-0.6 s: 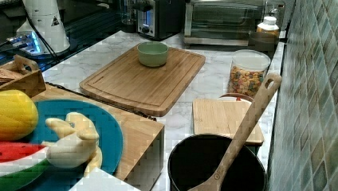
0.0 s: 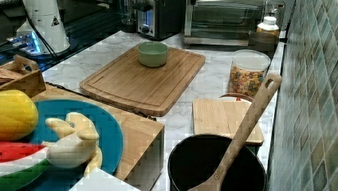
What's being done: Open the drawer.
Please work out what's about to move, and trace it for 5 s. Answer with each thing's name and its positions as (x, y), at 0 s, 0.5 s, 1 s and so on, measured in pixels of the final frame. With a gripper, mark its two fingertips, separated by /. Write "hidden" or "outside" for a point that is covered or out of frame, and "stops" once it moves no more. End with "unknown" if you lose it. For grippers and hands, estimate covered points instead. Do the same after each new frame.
wooden drawer with black handle: (82, 138) (82, 138) (82, 138) (82, 138) (82, 138) (82, 138) (82, 138) (82, 138) (85, 134) (89, 129) (101, 115)
black robot gripper: outside outside (136, 52)/(158, 43) (122, 67)/(147, 58) (108, 83)/(136, 72) (102, 96)/(131, 84) (100, 106)/(130, 96) (99, 117)/(129, 107) (103, 114)/(134, 106) (110, 107)/(142, 101) (123, 94)/(153, 89)

